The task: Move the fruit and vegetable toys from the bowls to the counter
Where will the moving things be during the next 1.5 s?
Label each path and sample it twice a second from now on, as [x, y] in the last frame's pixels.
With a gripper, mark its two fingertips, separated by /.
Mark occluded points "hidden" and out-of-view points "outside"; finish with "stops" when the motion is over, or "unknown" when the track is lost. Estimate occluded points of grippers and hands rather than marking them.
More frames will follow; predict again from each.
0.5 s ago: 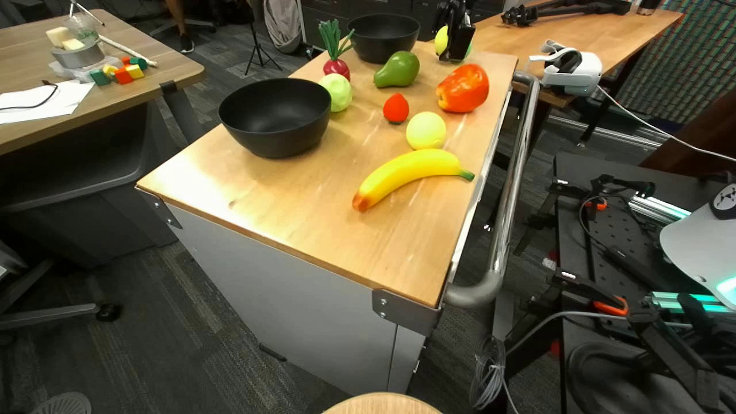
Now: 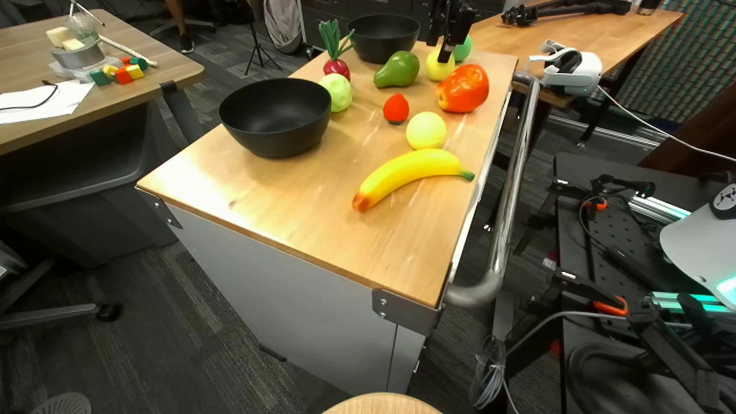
gripper: [431, 48]/[442, 64] outside/[458, 11] stops

